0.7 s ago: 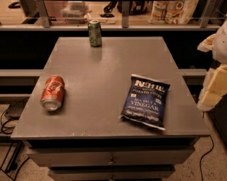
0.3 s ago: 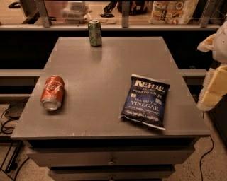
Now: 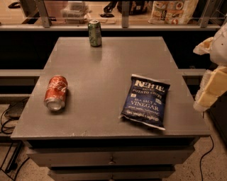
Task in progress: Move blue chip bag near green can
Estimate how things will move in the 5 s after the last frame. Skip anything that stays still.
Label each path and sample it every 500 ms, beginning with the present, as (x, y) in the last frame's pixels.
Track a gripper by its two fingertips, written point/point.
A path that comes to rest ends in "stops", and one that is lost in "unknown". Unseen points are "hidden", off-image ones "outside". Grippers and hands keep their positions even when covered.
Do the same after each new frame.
blue chip bag: (146, 101) (146, 101) (146, 101) (146, 101) (146, 101) (145, 100) (144, 98) (145, 92) (149, 78) (151, 66) (142, 49)
gripper: (198, 107)/(194, 51) (185, 108)/(182, 56) (171, 111)/(171, 63) (157, 116)/(161, 71) (143, 121)/(150, 80) (142, 112)/(148, 82) (141, 103)/(145, 84) (142, 92)/(145, 80) (147, 77)/(150, 65) (148, 65)/(152, 53) (141, 49)/(146, 39)

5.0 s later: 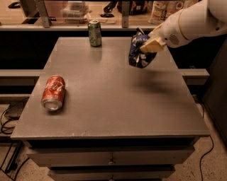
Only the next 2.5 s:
blue chip bag: (142, 49) (141, 43) (133, 42) (124, 43) (117, 41) (114, 46)
gripper: (141, 49)/(146, 39) (140, 43)/(144, 34) (132, 42)/(137, 33) (122, 42)/(127, 34) (115, 40)/(120, 33) (110, 40)/(116, 33)

